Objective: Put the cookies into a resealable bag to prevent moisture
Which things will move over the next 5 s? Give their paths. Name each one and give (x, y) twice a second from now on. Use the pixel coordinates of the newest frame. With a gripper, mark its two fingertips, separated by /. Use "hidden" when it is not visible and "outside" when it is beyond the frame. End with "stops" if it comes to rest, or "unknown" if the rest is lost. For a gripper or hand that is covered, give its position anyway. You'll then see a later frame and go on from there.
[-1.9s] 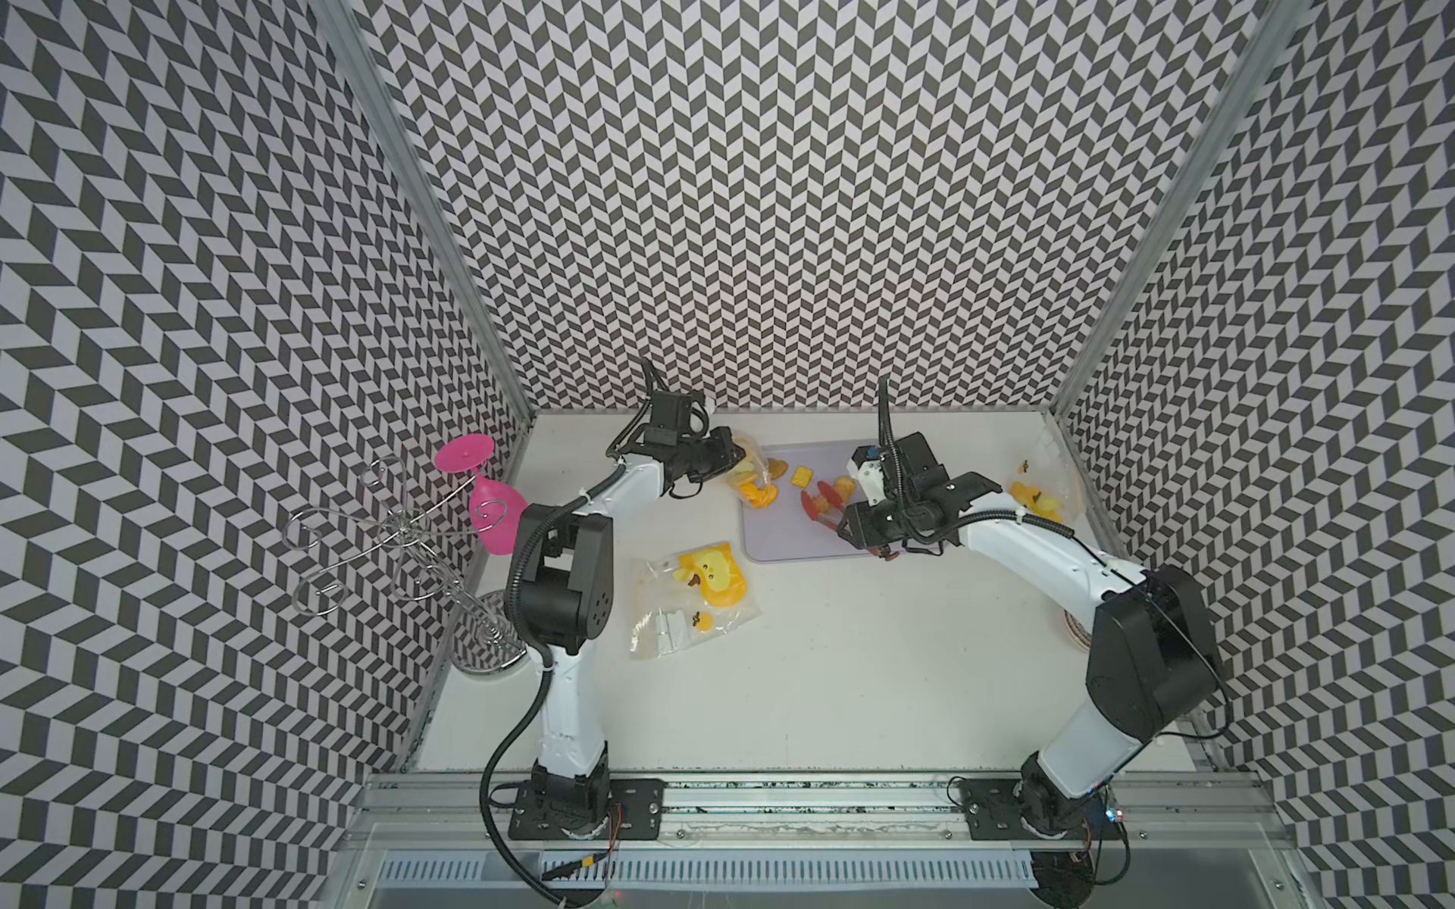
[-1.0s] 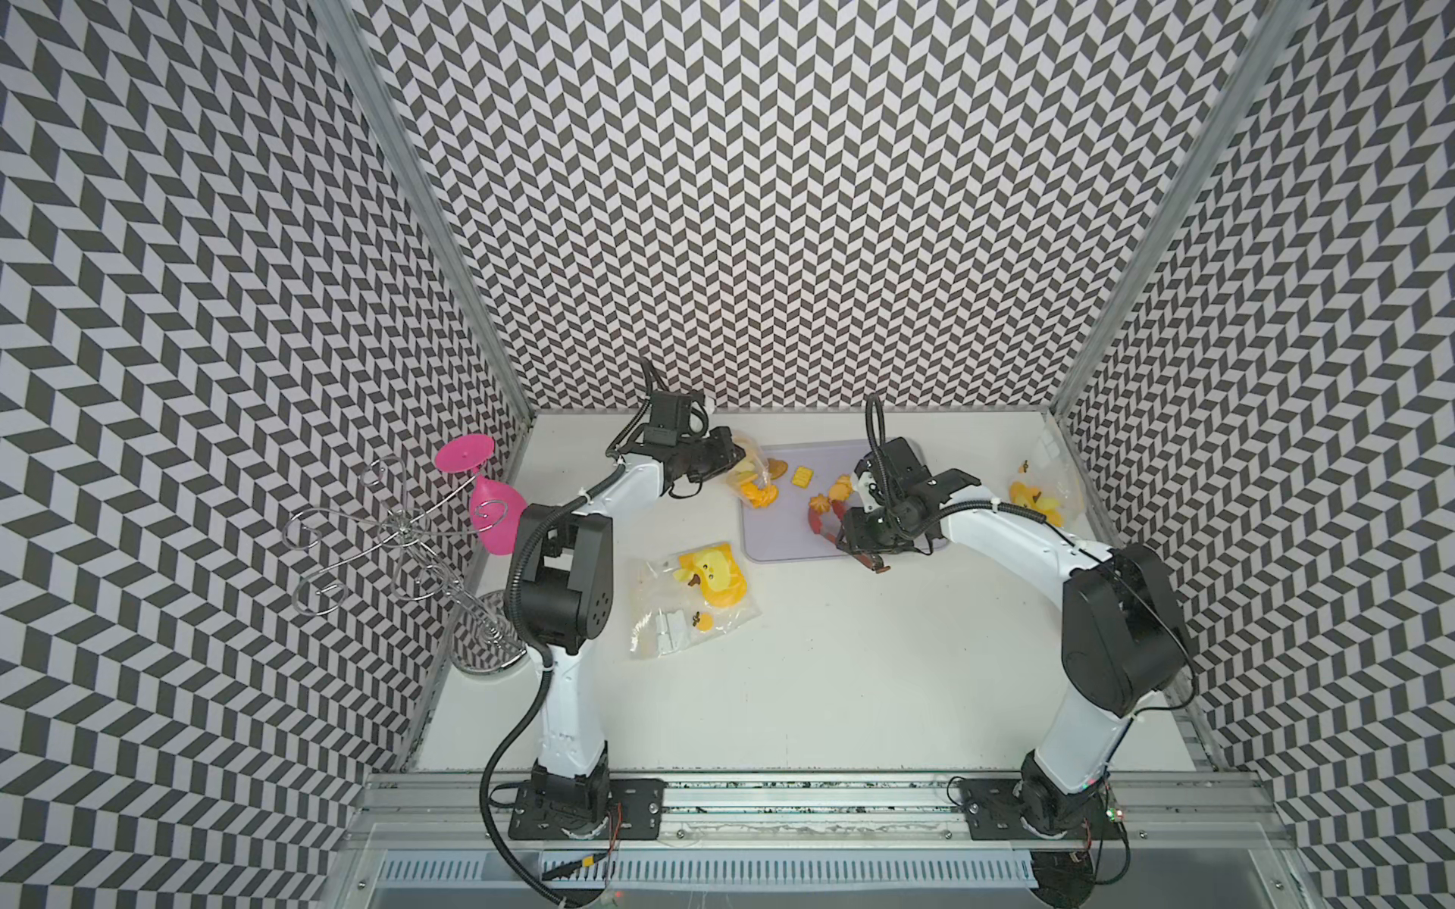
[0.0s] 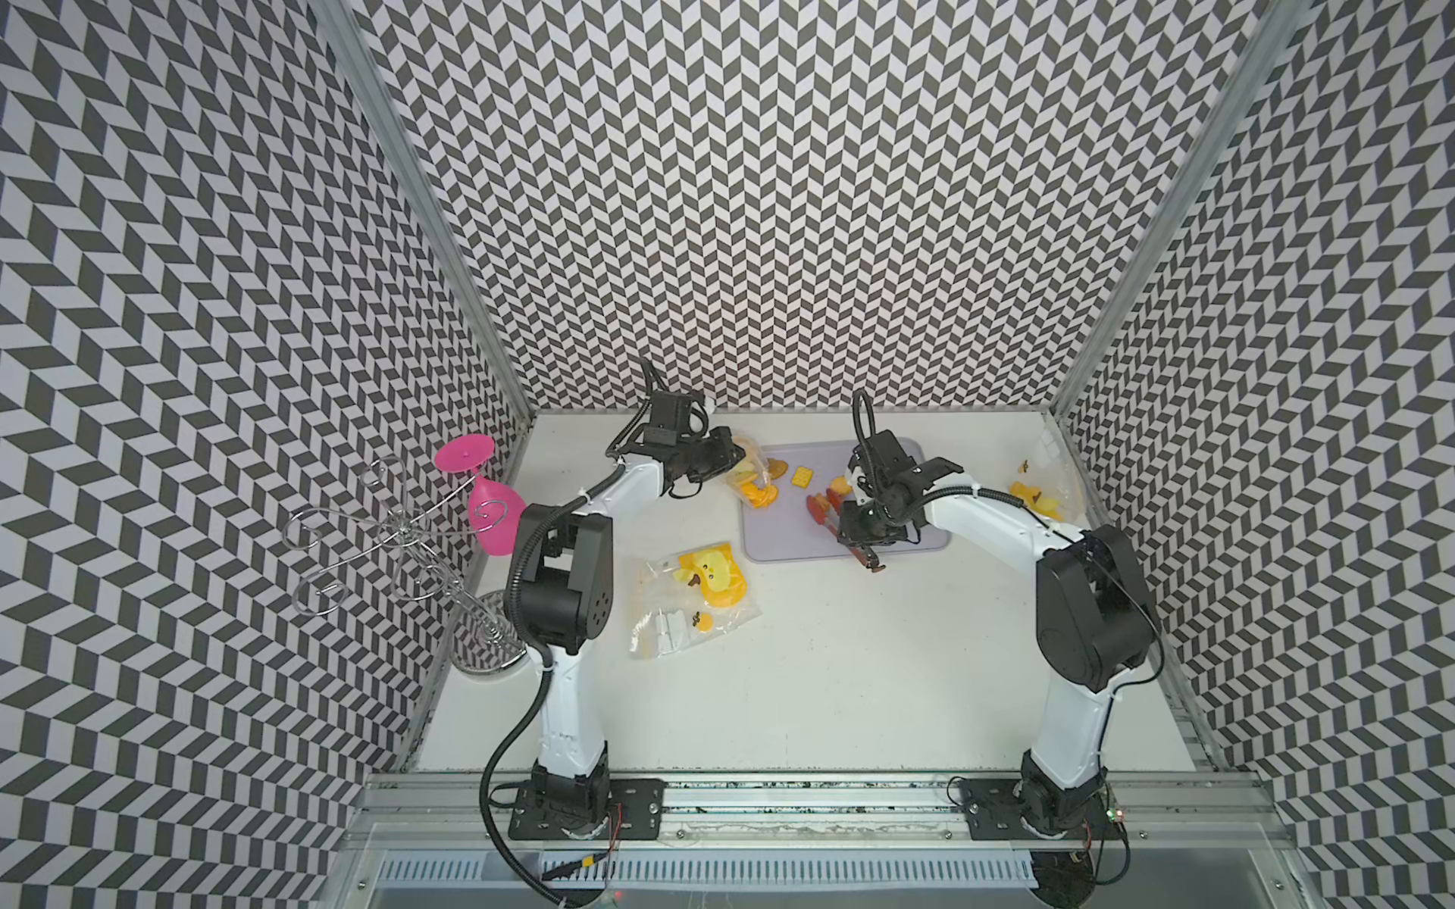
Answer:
red-tipped tongs: (843, 529) (832, 505) (803, 507) (791, 493) (789, 490) (820, 508) (866, 516) (857, 520) (852, 511) (850, 504) (832, 506)
small golden cookie: (816, 504) (801, 482) (767, 484) (752, 471) stops
small golden cookie: (839, 484) (839, 484) hidden hidden hidden (839, 484) (841, 484) (837, 484) (837, 482) (827, 480) (798, 479)
robot's right gripper: (838, 538)/(856, 537) (836, 511)/(851, 510) (804, 518)/(816, 516) (793, 502)/(804, 501) (783, 498)/(801, 496) (826, 525)/(843, 522) (859, 527)/(881, 526) (850, 527)/(874, 528) (847, 515)/(870, 516) (853, 516)/(868, 517) (838, 523)/(850, 522)

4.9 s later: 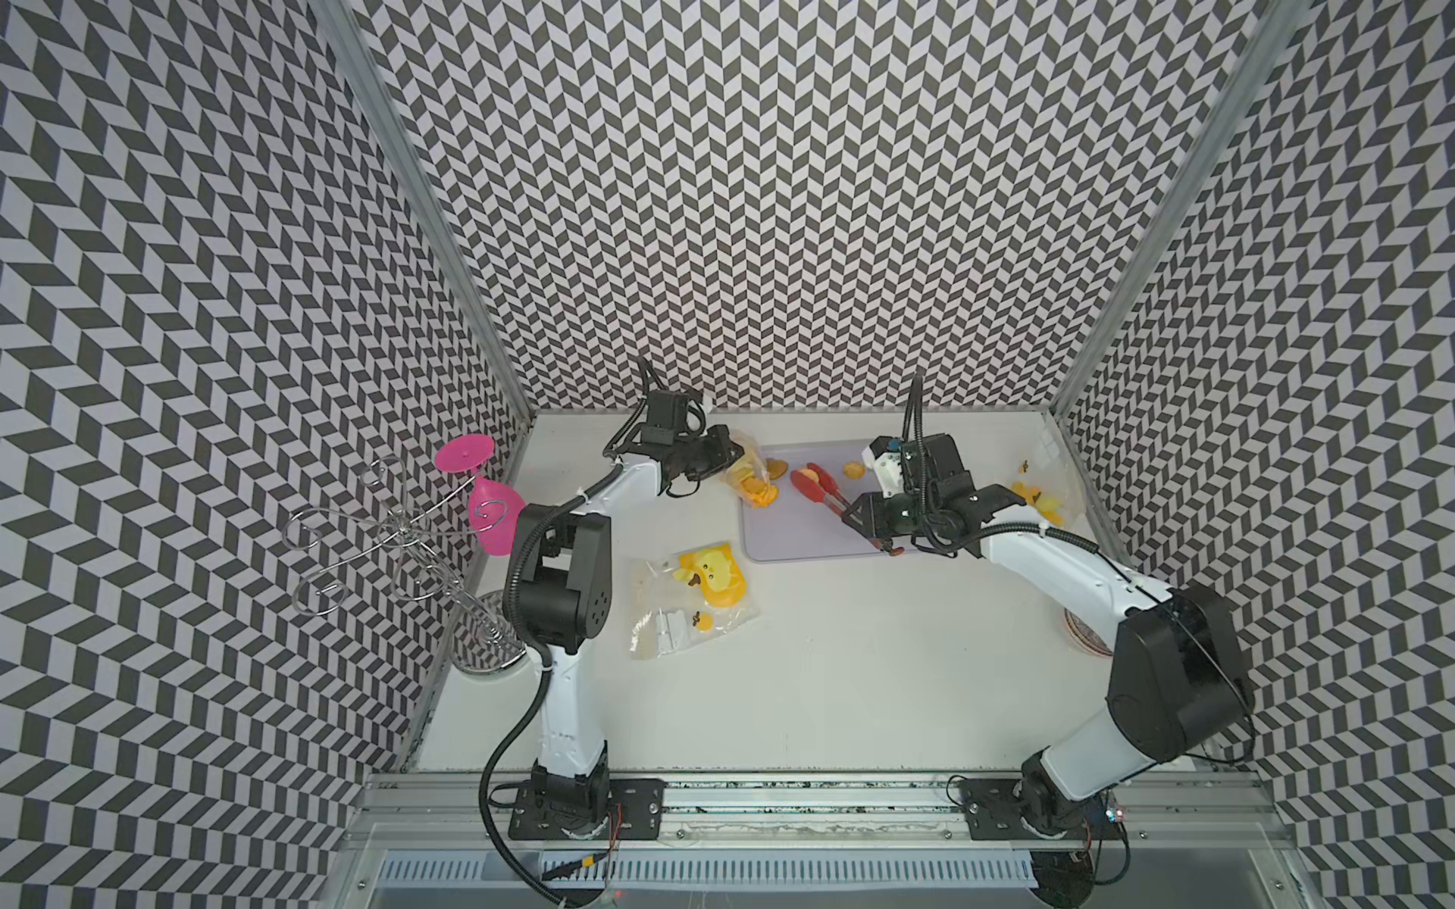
red-tipped tongs: (839, 504) (803, 514) (789, 493) (781, 486) (782, 487) (862, 522) (968, 577) (968, 614) stops
small golden cookie: (807, 477) (759, 486) (750, 470) (746, 466) (743, 468) (743, 473) (743, 473) (743, 473) (743, 473) (743, 473) (727, 477)
robot's right gripper: (843, 517)/(856, 516) (809, 520)/(819, 519) (796, 502)/(804, 501) (783, 497)/(791, 496) (776, 493)/(792, 492) (837, 531)/(850, 529) (958, 582)/(973, 592) (935, 587)/(979, 614) (816, 506)/(848, 510) (756, 488)/(784, 486) (751, 479)/(772, 478)

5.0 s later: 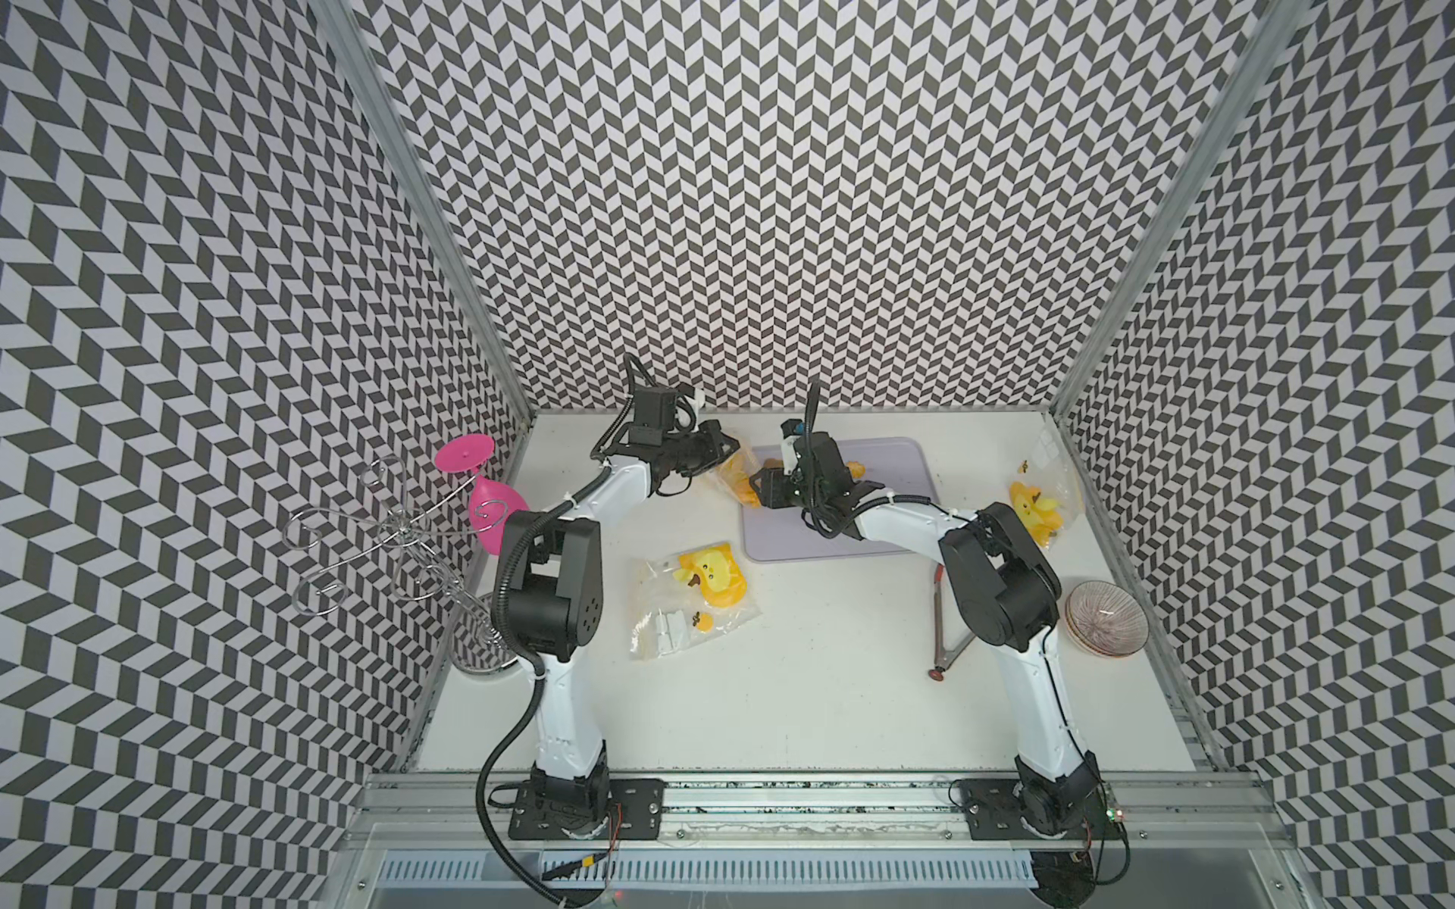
clear resealable bag with yellow print: (734, 475) (727, 475) (732, 460) (774, 469) (816, 510) (830, 516) (858, 541) (824, 573) (815, 559) (805, 548) (803, 546)
small golden cookie: (737, 484) (718, 482) (718, 482) (763, 503) (803, 537) (814, 541) (854, 570) (808, 601) (798, 599) (792, 588) (792, 587)
small golden cookie: (727, 477) (705, 477) (706, 480) (754, 501) (790, 532) (805, 536) (841, 572) (795, 599) (789, 598) (783, 587) (783, 585)
robot's left gripper: (737, 444)/(738, 444) (734, 437)/(735, 437) (730, 435)/(731, 434) (773, 405)/(774, 404) (827, 465)/(828, 465) (837, 474)/(838, 474) (831, 503)/(832, 502) (820, 543)/(821, 543) (801, 517)/(802, 517) (780, 498)/(781, 499) (782, 501)/(783, 501)
robot's right gripper: (751, 479)/(772, 478) (761, 474)/(766, 474) (769, 459)/(769, 458) (807, 404)/(808, 404) (856, 500)/(893, 501) (844, 537)/(859, 539) (863, 523)/(864, 523) (842, 549)/(872, 547) (885, 494)/(929, 484) (866, 510)/(897, 492) (860, 494)/(885, 455)

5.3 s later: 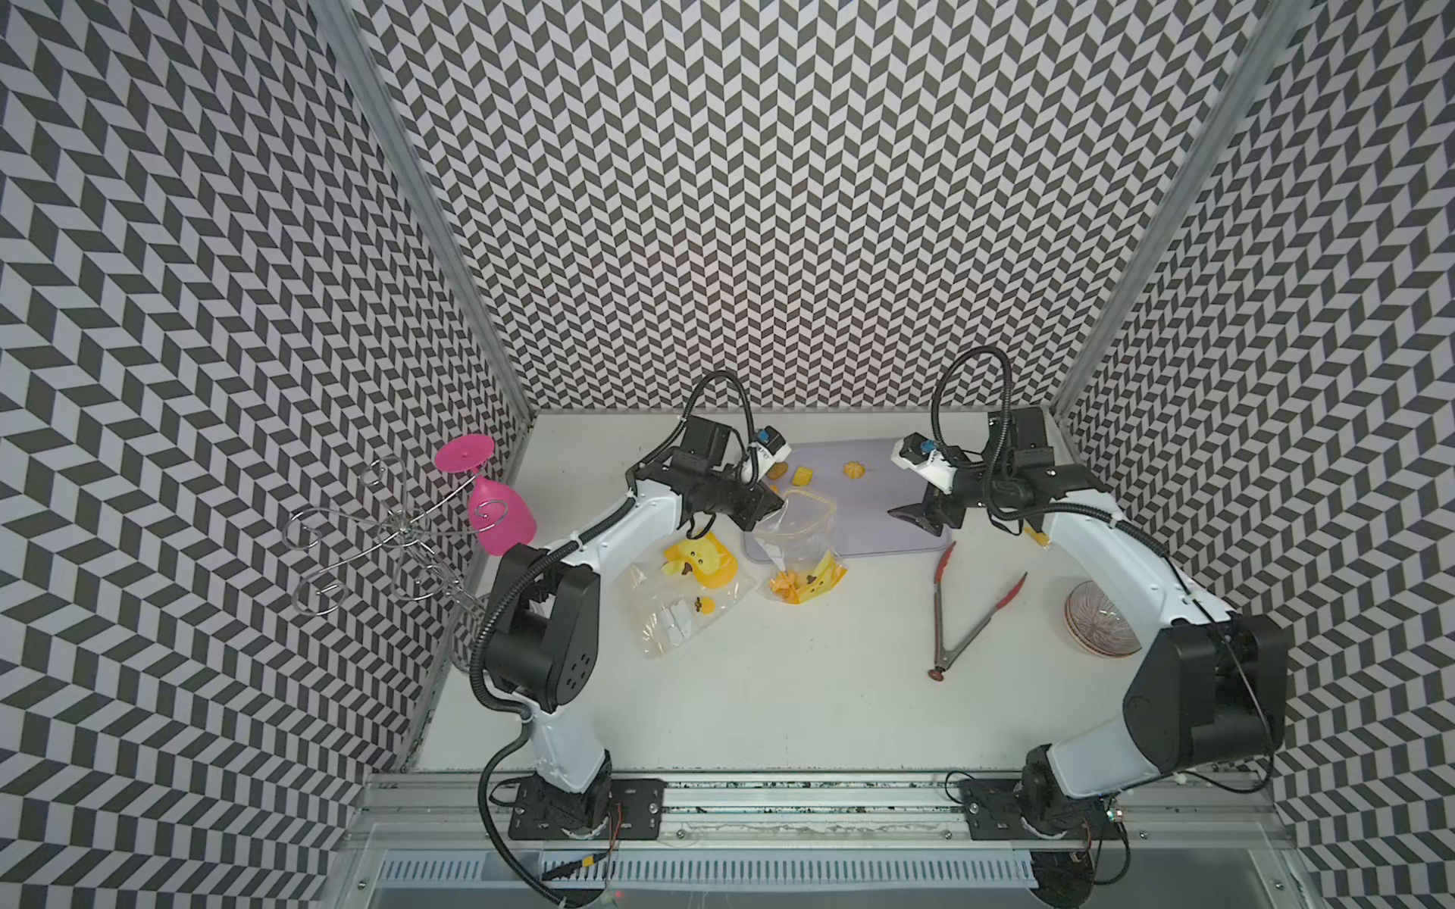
small golden cookie: (784, 586) (787, 591) (787, 591) (787, 591) (787, 590) (793, 582) (795, 580) (796, 579) (796, 578) (787, 557) (787, 575)
robot's left gripper: (782, 504)/(783, 505) (788, 511)/(788, 511) (788, 511)/(788, 511) (788, 511)/(788, 511) (753, 473)/(790, 505) (736, 480)/(764, 515) (754, 488)/(774, 522) (778, 497)/(789, 523) (778, 506)/(781, 513) (769, 478)/(769, 479) (773, 526)/(773, 527)
robot's right gripper: (889, 511)/(903, 466) (865, 535)/(869, 488) (843, 539)/(844, 500) (832, 523)/(832, 509) (840, 527)/(840, 526) (866, 526)/(866, 525) (864, 517)/(864, 515) (863, 518)/(863, 517) (864, 517)/(864, 516) (868, 503)/(869, 501) (874, 542)/(875, 541)

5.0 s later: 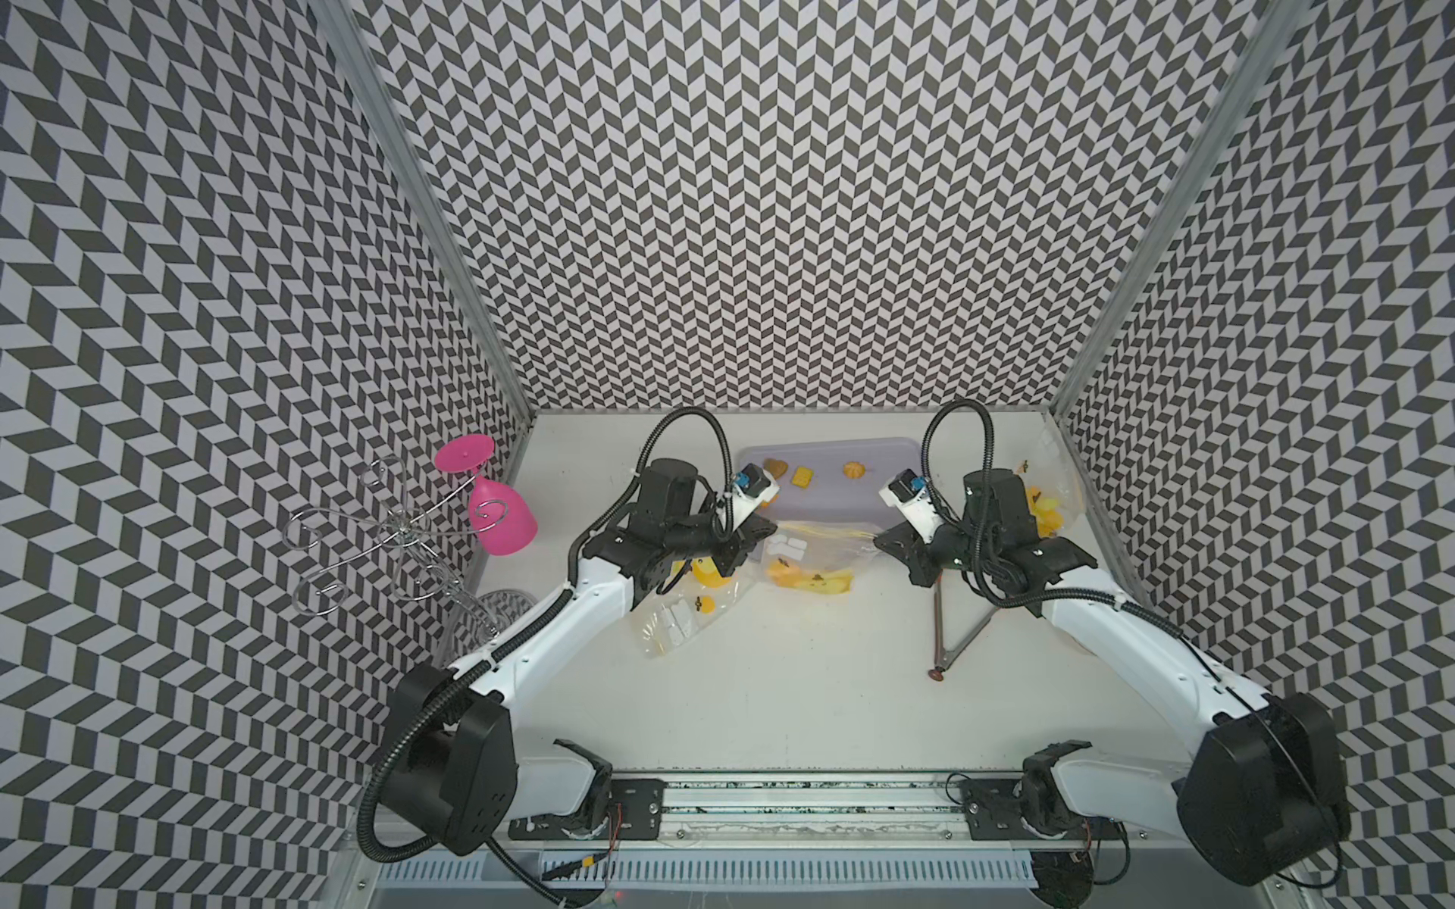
small golden cookie: (800, 579) (803, 618) (801, 613) stops
small golden cookie: (787, 575) (789, 614) (787, 610) (787, 609) (787, 609) (787, 609) (787, 608) (787, 604) stops
robot's right gripper: (874, 542)/(875, 541) (866, 579)/(890, 546) (864, 557)/(877, 534) (876, 559)/(878, 556) (865, 553)/(866, 552) (854, 557)/(858, 548) (847, 553)/(847, 551) (840, 557)/(842, 552) (831, 552)/(832, 551) (822, 553)/(823, 548) (805, 557)/(807, 547)

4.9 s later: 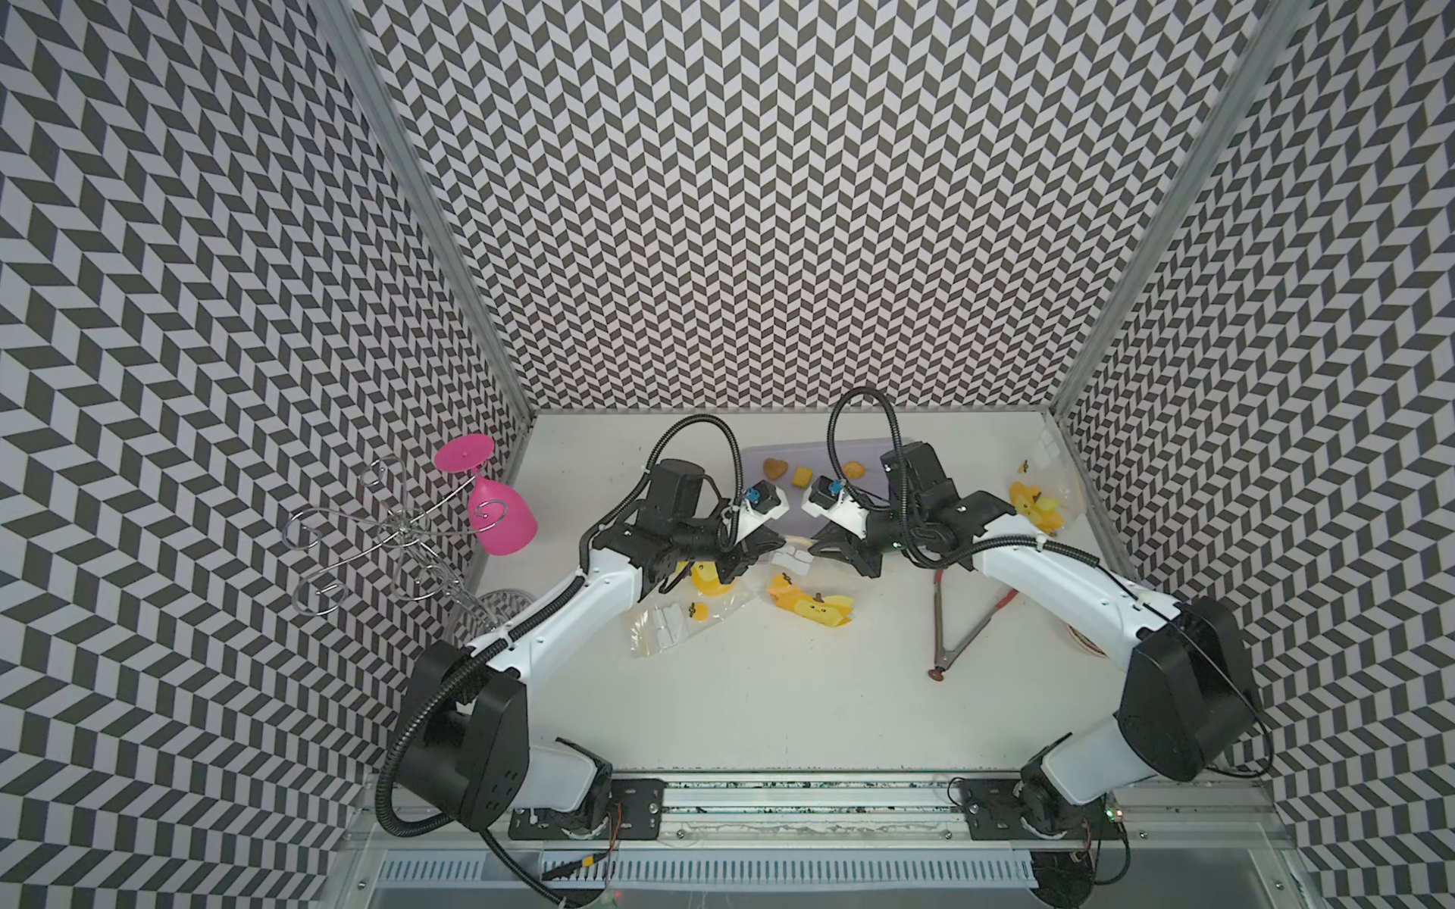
clear resealable bag with yellow print: (814, 582) (814, 584) (816, 584) (815, 584) (813, 583) (812, 582) (813, 580) (816, 578) (815, 579) (920, 520) (1016, 466)
small golden cookie: (798, 602) (798, 602) (798, 602) (798, 602) (798, 602) (798, 602) (798, 602) (800, 602) (800, 602) (910, 546) (1009, 495)
small golden cookie: (784, 595) (784, 595) (784, 595) (784, 595) (784, 595) (784, 595) (784, 595) (786, 595) (787, 597) (901, 540) (1005, 489)
robot's left gripper: (783, 542)/(784, 543) (783, 544)/(784, 545) (783, 543)/(783, 544) (782, 543)/(783, 544) (782, 542)/(782, 543) (780, 541)/(781, 542) (778, 539)/(779, 540) (778, 539)/(779, 540) (778, 539)/(779, 540) (682, 451)/(734, 468) (609, 497)/(666, 486)
robot's right gripper: (809, 552)/(810, 546) (795, 555)/(795, 550) (783, 547)/(784, 545) (789, 551)/(790, 546) (804, 559)/(805, 554) (827, 556)/(828, 554) (855, 559)/(856, 557) (878, 567)/(880, 564) (812, 557)/(819, 533) (933, 461)/(934, 460) (1021, 432)/(1028, 431)

